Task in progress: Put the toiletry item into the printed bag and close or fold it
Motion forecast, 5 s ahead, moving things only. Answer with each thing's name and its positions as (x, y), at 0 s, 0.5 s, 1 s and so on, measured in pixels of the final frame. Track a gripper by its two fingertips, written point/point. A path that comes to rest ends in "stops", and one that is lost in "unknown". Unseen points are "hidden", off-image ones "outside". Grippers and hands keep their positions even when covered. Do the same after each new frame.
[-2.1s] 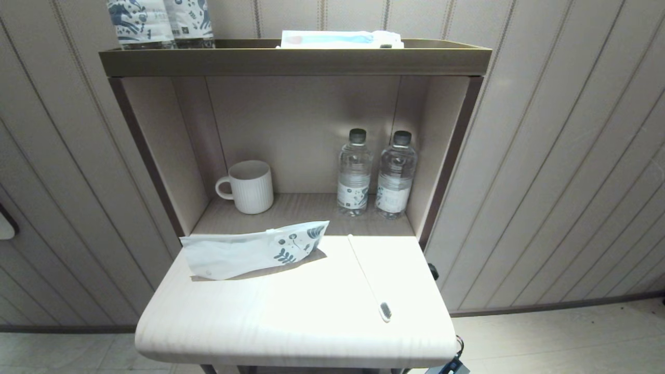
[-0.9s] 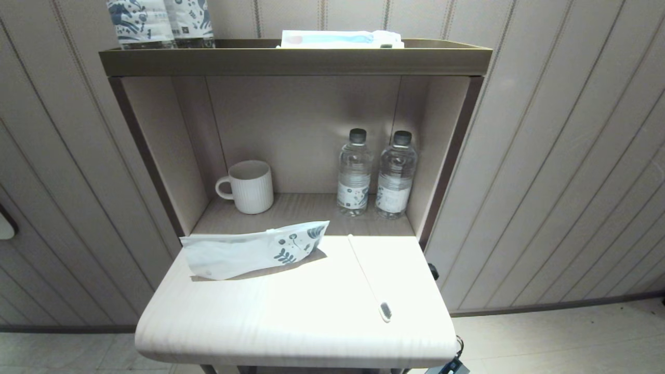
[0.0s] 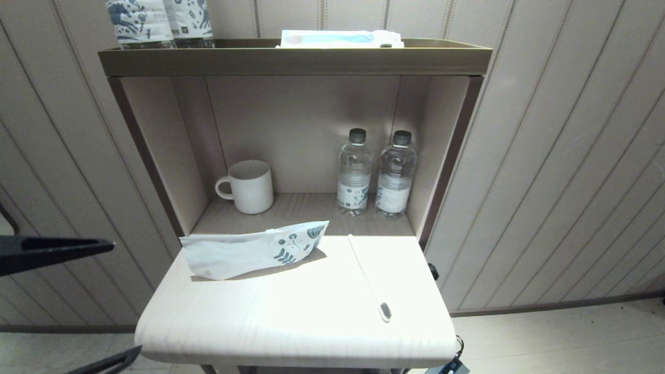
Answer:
robot's left gripper: (112, 244)/(140, 351) (164, 216)/(173, 285) (186, 228)/(188, 287) (191, 223)/(195, 272) (200, 224)/(204, 271) (213, 224)/(216, 270) (214, 227)/(217, 273) (214, 229)/(216, 276) (213, 229)/(215, 276) (213, 245)/(213, 260) (212, 254)/(212, 255)

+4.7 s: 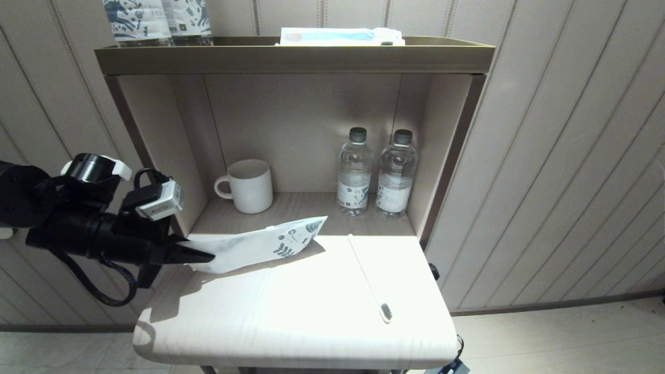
white printed zip bag: (251, 246) (246, 242) (231, 244) (242, 236) (253, 228) (258, 228) (261, 230) (277, 230) (294, 249) (304, 258) (313, 256)
robot's left gripper: (213, 253)/(213, 254) (205, 248)/(205, 250) (173, 240)/(173, 242) (160, 228)/(160, 230) (192, 219)/(193, 220) (209, 220)/(210, 222) (206, 224)/(207, 226) (220, 221)/(220, 222) (235, 233)/(236, 235) (248, 238)/(248, 240) (253, 236)/(253, 238)
robot's right gripper: outside outside outside outside outside outside outside outside (581, 299)/(578, 287) (472, 329)/(465, 262) (403, 318)/(408, 245)

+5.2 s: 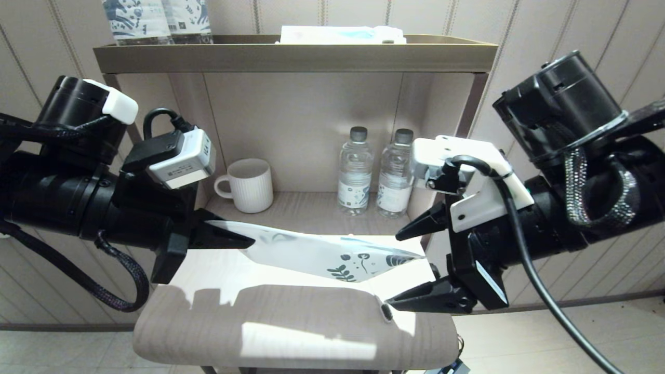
robot's right gripper: (390, 308)/(398, 239) (369, 303)/(382, 237) (360, 305)/(375, 239) (363, 308)/(379, 242) (359, 306)/(376, 241) (360, 309)/(377, 244) (363, 286)/(375, 247) (360, 292)/(378, 240) (361, 300)/(379, 242) (366, 266)/(368, 258) (367, 266)/(368, 264)

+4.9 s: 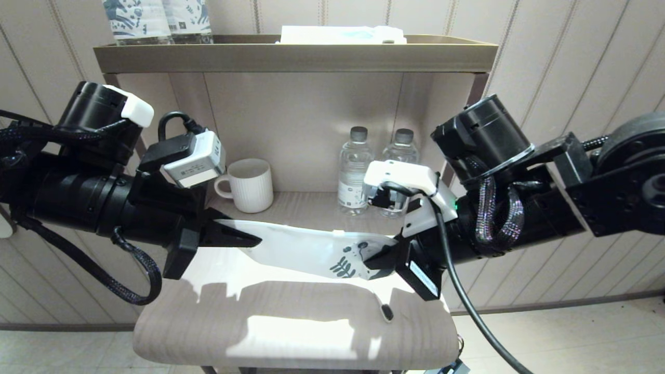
white printed zip bag: (316, 250) (311, 249) (315, 263) (303, 259) (292, 252) (287, 249) (281, 246) (280, 244) (279, 242) (272, 244) (270, 247)
robot's left gripper: (260, 236)/(261, 238) (263, 210)/(266, 246) (279, 171)/(285, 227) (292, 179)/(296, 241) (300, 185)/(305, 238) (299, 193)/(303, 247) (302, 191)/(305, 244) (309, 189)/(312, 241) (310, 192)/(313, 244) (311, 203)/(312, 226) (312, 215)/(312, 217)
robot's right gripper: (367, 266)/(368, 263) (367, 270)/(367, 268) (367, 287)/(368, 285) (360, 286)/(361, 284) (340, 285)/(341, 283) (333, 277)/(334, 275) (331, 272)/(332, 270) (329, 270)/(330, 268) stops

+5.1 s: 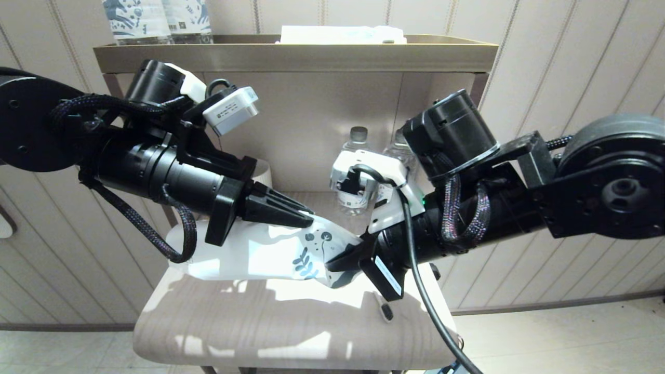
white printed zip bag: (270, 247) (274, 254) (289, 259) (287, 261) (288, 270) (304, 271) (325, 270) (347, 268) (341, 257) (334, 245) (327, 233)
robot's left gripper: (311, 215)/(311, 217) (303, 212)/(303, 213) (291, 209)/(291, 211) (285, 209)/(285, 211) (277, 213)/(277, 215) (262, 219)/(262, 220) (257, 217)/(257, 218) (242, 197)/(243, 198) (255, 199)/(255, 200) (274, 180)/(276, 210) (292, 185)/(293, 226)
robot's right gripper: (328, 268)/(329, 265) (342, 271)/(343, 269) (359, 275)/(360, 273) (360, 277)/(361, 274) (364, 276)/(365, 274) (372, 281)/(373, 279) (377, 276)/(378, 274) (394, 256)/(395, 254) (395, 227)/(396, 224) (394, 225)/(395, 222) (378, 227)/(378, 224)

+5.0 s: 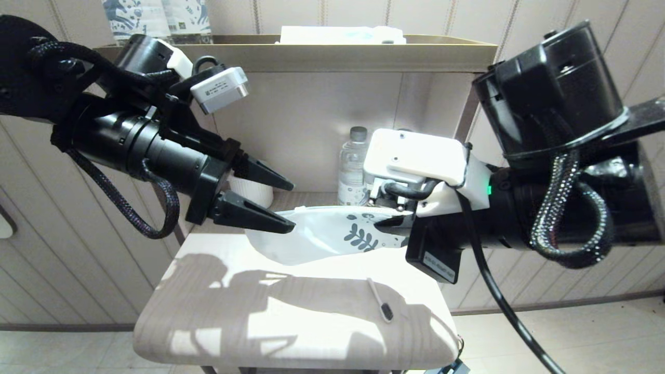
white printed zip bag: (327, 233) (324, 237) (323, 235) (324, 233) (321, 233) (318, 236) (321, 240) (331, 242) (349, 239) (364, 239) (375, 243)
robot's left gripper: (292, 185)/(293, 226) (297, 189)/(296, 235) (299, 188)/(299, 234) (301, 191)/(302, 238) (301, 198)/(301, 226) (301, 211)/(301, 214) (300, 215)/(300, 218) (298, 218)/(298, 220) (297, 222)/(297, 225) (289, 226)/(289, 228) (286, 228)/(285, 230)
robot's right gripper: (378, 227)/(378, 224) (372, 230)/(373, 227) (371, 229)/(372, 226) (371, 227)/(372, 224) (371, 226)/(372, 224) (371, 227)/(372, 225) (377, 229)/(378, 226) (400, 225)/(401, 222) (417, 222)/(418, 219) (435, 221)/(436, 218) (442, 223)/(443, 220)

